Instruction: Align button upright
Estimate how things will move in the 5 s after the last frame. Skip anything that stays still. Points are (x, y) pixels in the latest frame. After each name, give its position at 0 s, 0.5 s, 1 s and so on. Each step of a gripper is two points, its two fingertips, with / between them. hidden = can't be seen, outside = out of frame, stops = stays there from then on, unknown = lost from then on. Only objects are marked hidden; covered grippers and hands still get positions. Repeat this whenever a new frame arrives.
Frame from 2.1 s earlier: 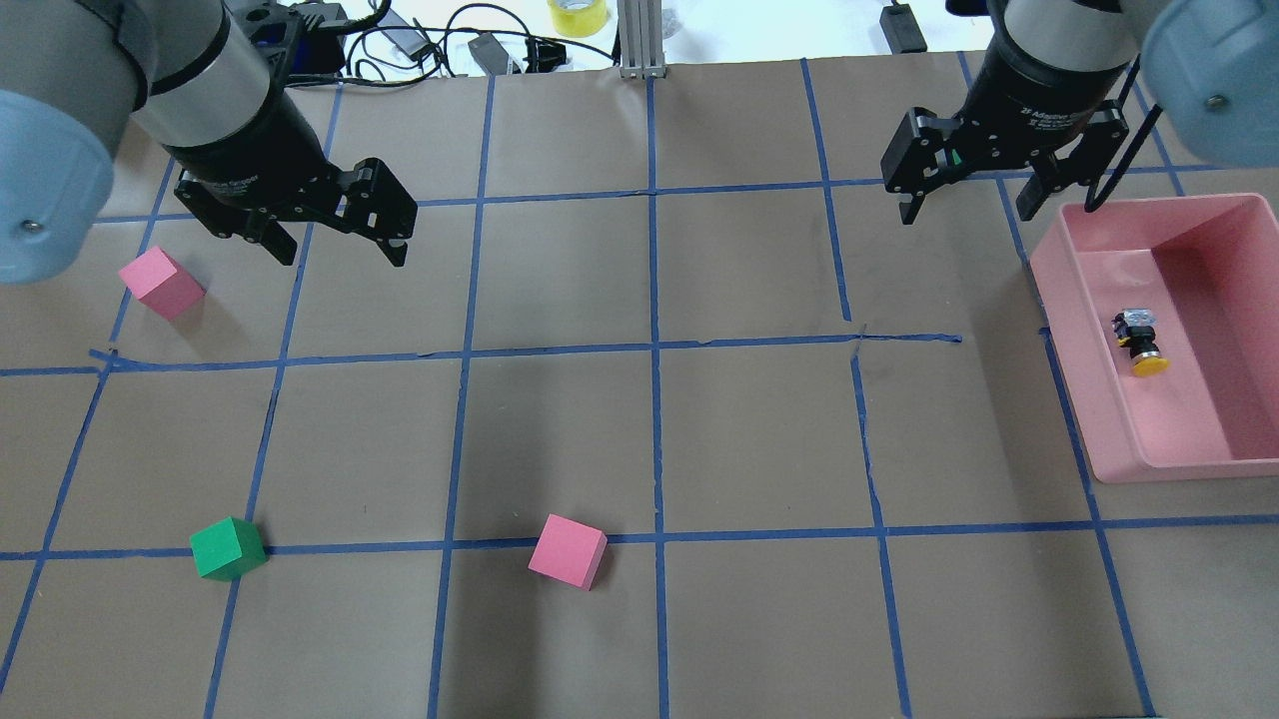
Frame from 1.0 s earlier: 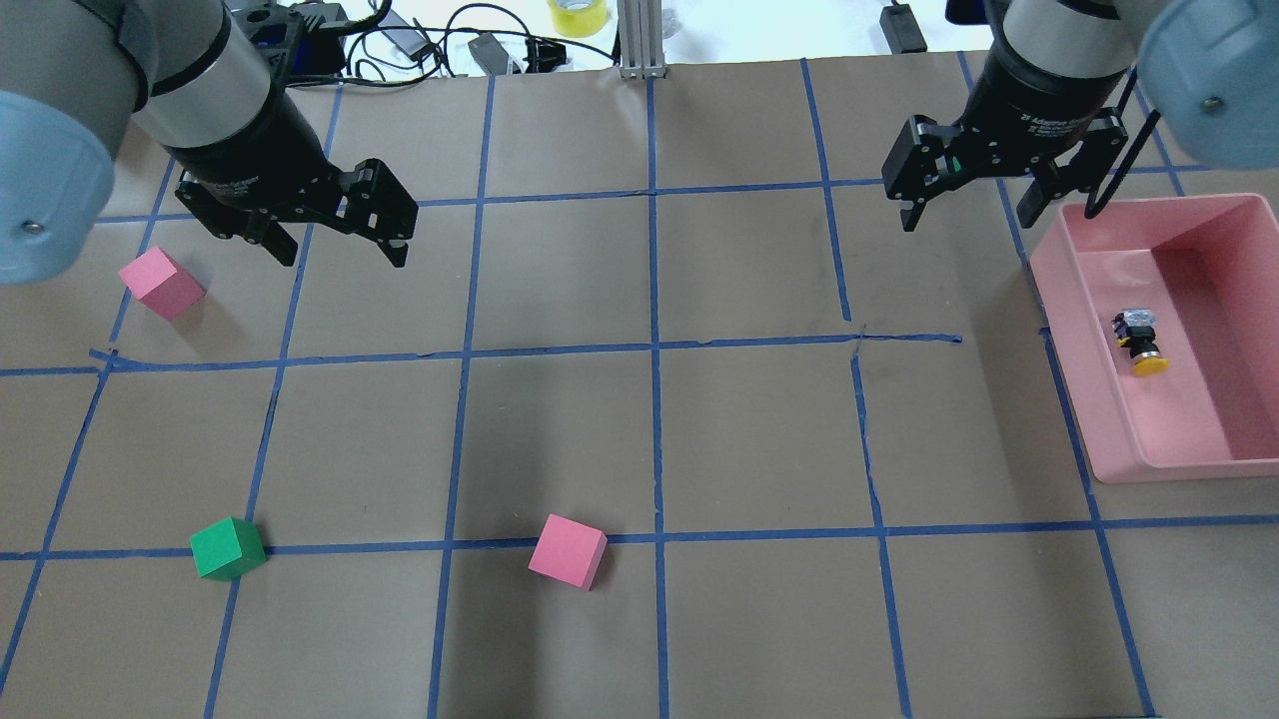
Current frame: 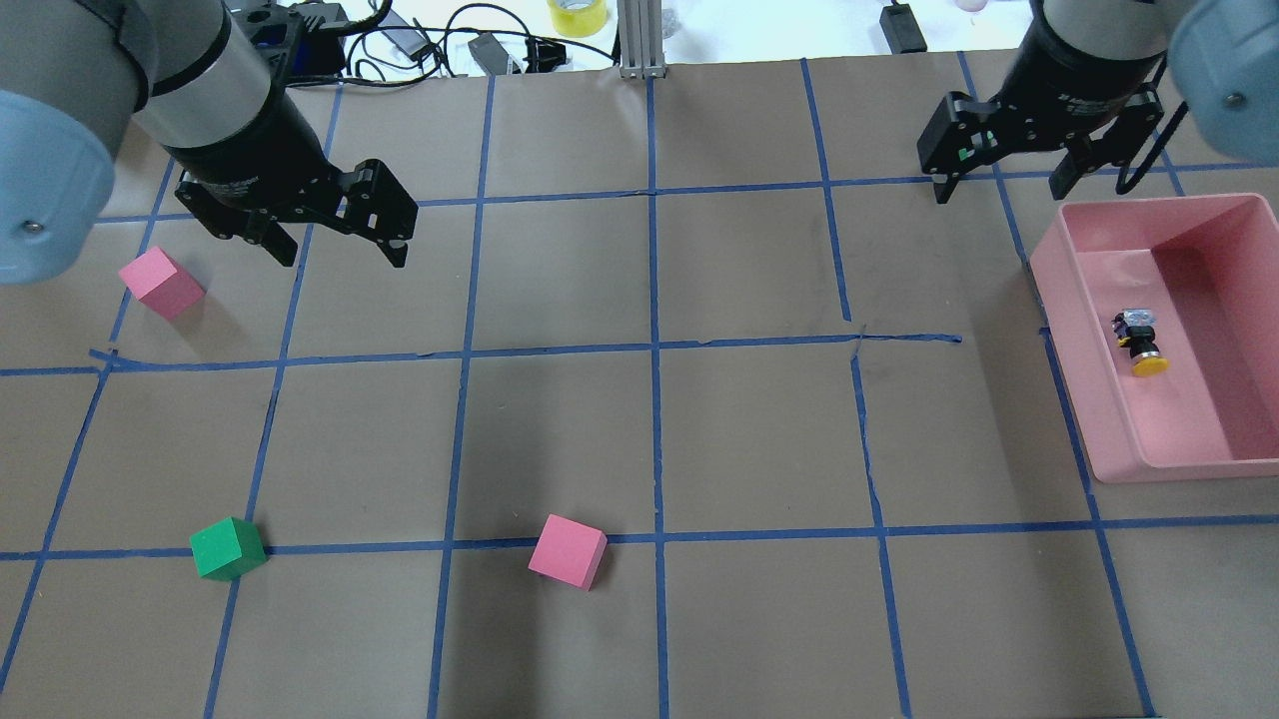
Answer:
black push button with yellow cap: (1139, 342) (1139, 342) (1139, 342) (1139, 342) (1139, 342) (1139, 342) (1144, 339) (1166, 327) (1194, 289) (1089, 254) (943, 221)
robot's right gripper: (950, 193)/(1057, 190) (1115, 186)/(1215, 177) (1180, 237)/(1272, 228) (1175, 289)/(1260, 287) (1150, 325)/(1232, 328) (1136, 348)/(1216, 351) (1133, 359)/(1196, 362) (1159, 352)/(1194, 353) (1196, 312)/(1233, 313) (1184, 257)/(1223, 255) (993, 212)/(1030, 209)

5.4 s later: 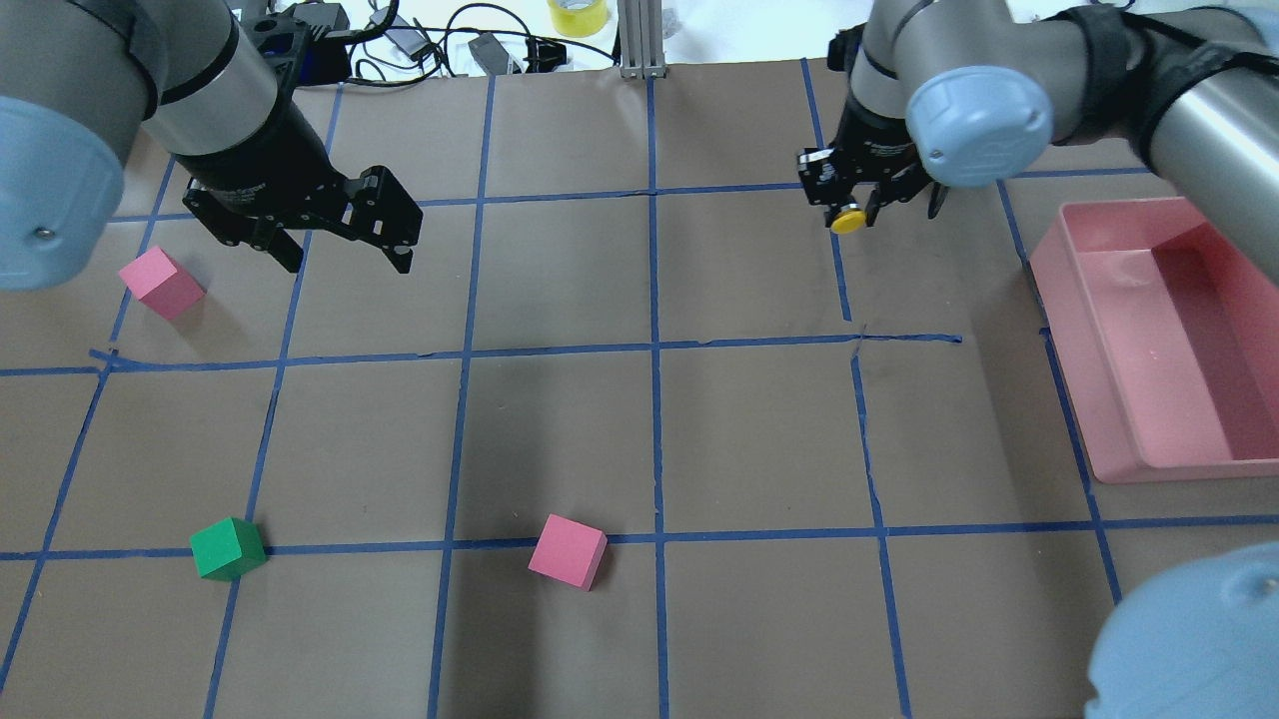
black push button with yellow cap: (839, 198) (752, 222) (665, 247) (634, 269) (628, 286) stops
robot's left gripper: (303, 265)/(404, 264) (303, 265)/(404, 265) (303, 265)/(404, 265) (303, 265)/(403, 264) (303, 265)/(403, 264) (303, 266)/(404, 266) (304, 265)/(405, 264) (310, 263)/(409, 260) (359, 248)/(449, 240) (462, 252)/(540, 242) (533, 269)/(605, 257)
robot's right gripper: (840, 218)/(874, 217) (710, 238)/(741, 238) (651, 261)/(680, 263) (624, 285)/(653, 289) (618, 302)/(646, 306) (602, 288)/(667, 299) (632, 254)/(709, 264) (771, 205)/(862, 216) (831, 187)/(931, 193) (848, 190)/(949, 192) (853, 189)/(955, 191)

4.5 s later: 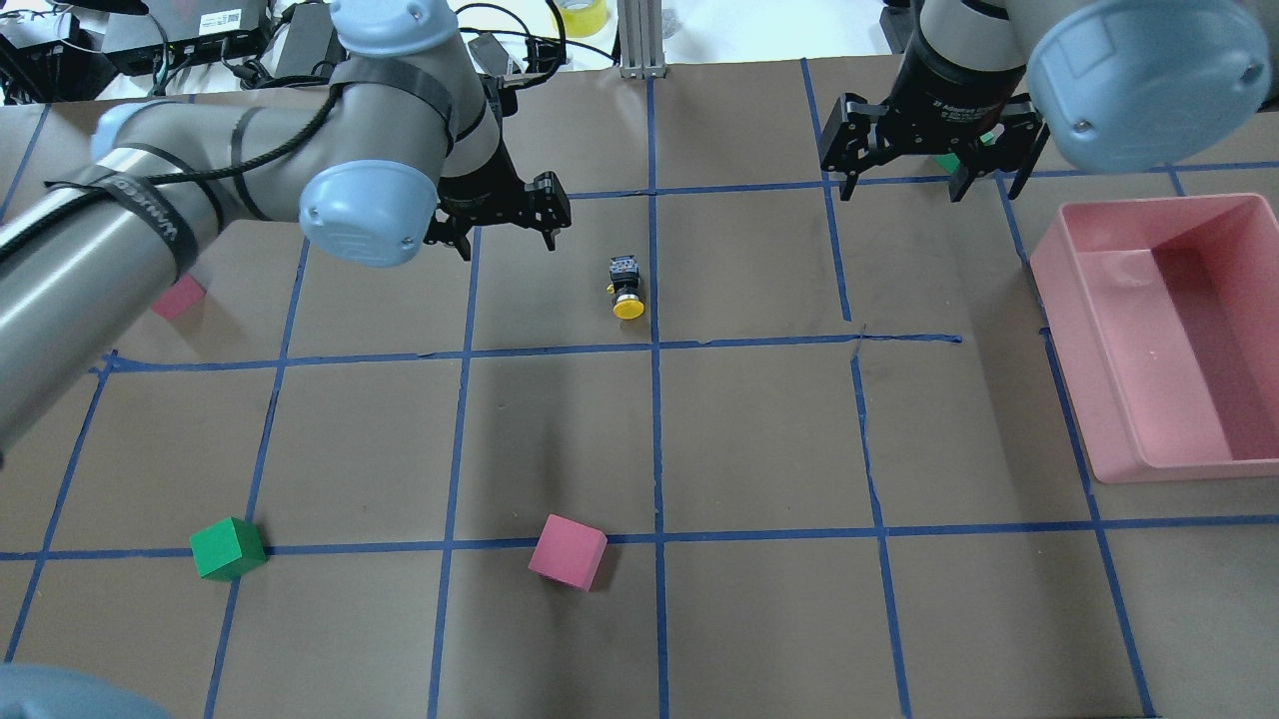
robot's left gripper: (467, 253)/(544, 243) (538, 270)/(609, 258) (583, 292)/(650, 280) (590, 282)/(658, 274) (589, 308)/(658, 307) (610, 330)/(681, 331) (612, 342)/(679, 342) (601, 329)/(666, 328) (593, 324)/(655, 322) (599, 315)/(658, 313) (604, 314)/(656, 312)

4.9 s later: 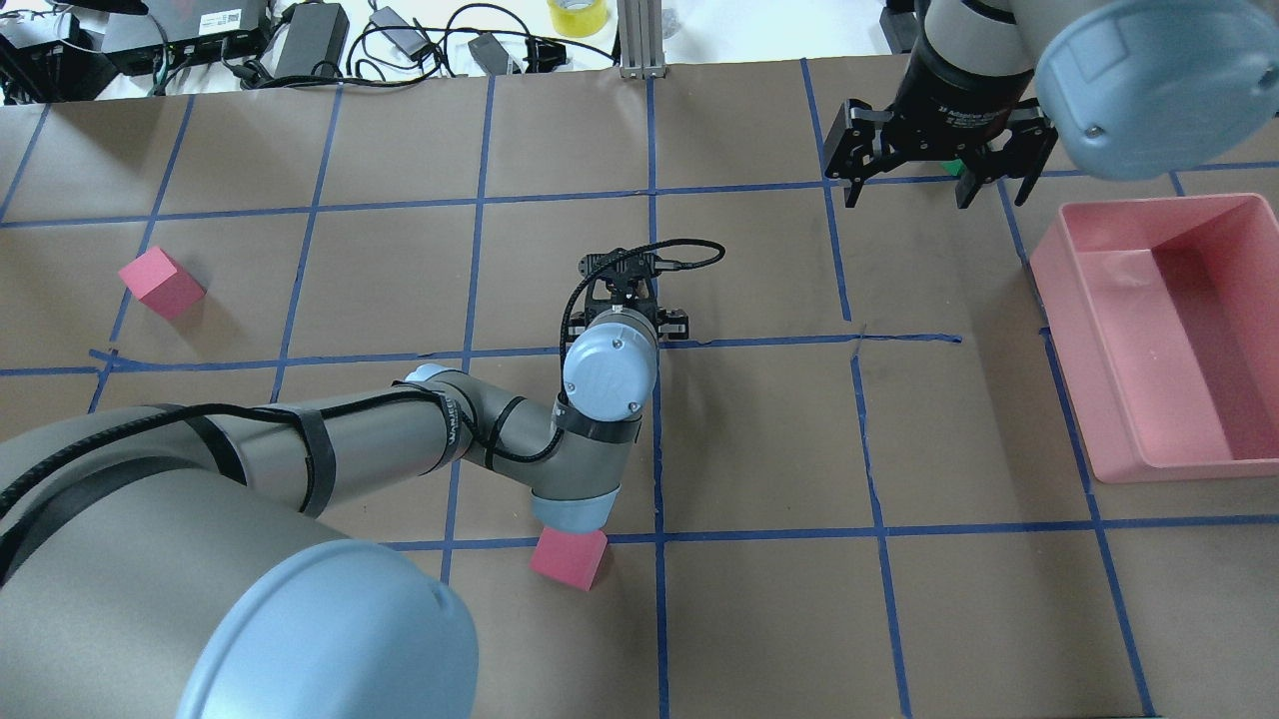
black push button with yellow cap: (627, 288) (627, 287) (627, 286) (627, 283) hidden (621, 260) (630, 285) (655, 321) stops
robot's left gripper: (604, 314)/(656, 312) (613, 313)/(647, 312) (615, 312)/(647, 311) (616, 308)/(645, 307) (617, 294)/(646, 294) (611, 270)/(642, 269) (619, 306)/(650, 301) (651, 345)/(681, 329) (661, 326)/(686, 305) (648, 317)/(672, 296) (651, 329)/(675, 308)
robot's right gripper: (854, 198)/(957, 199) (853, 198)/(956, 199) (854, 198)/(957, 199) (858, 198)/(962, 199) (860, 180)/(966, 181) (833, 175)/(937, 181) stops

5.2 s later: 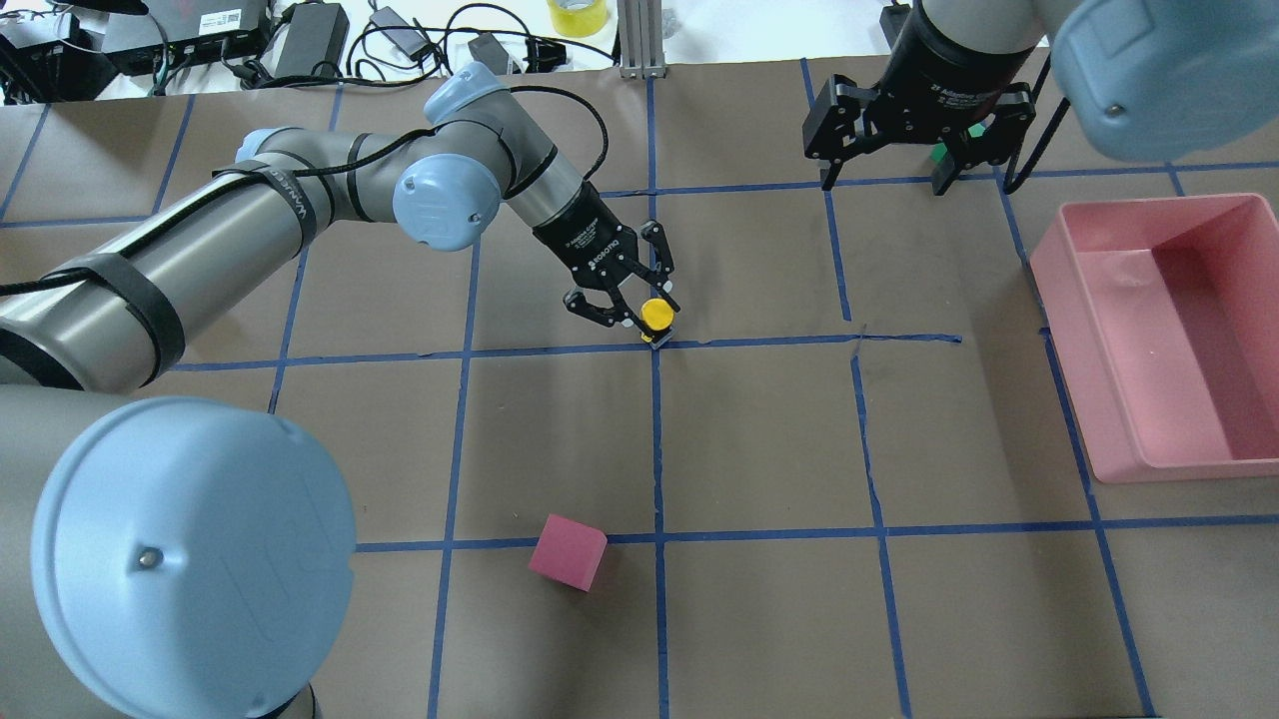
robot's left gripper: (650, 331)/(673, 310) (644, 338)/(676, 309) (603, 321)/(662, 273) (490, 289)/(574, 256) (343, 252)/(445, 249) (306, 226)/(408, 229) (310, 229)/(411, 232) stops
robot's right gripper: (830, 181)/(932, 186) (831, 181)/(933, 186) (832, 181)/(935, 186) (832, 181)/(935, 186) (840, 191)/(946, 195) (889, 245)/(999, 237) (895, 250)/(1005, 240) stops

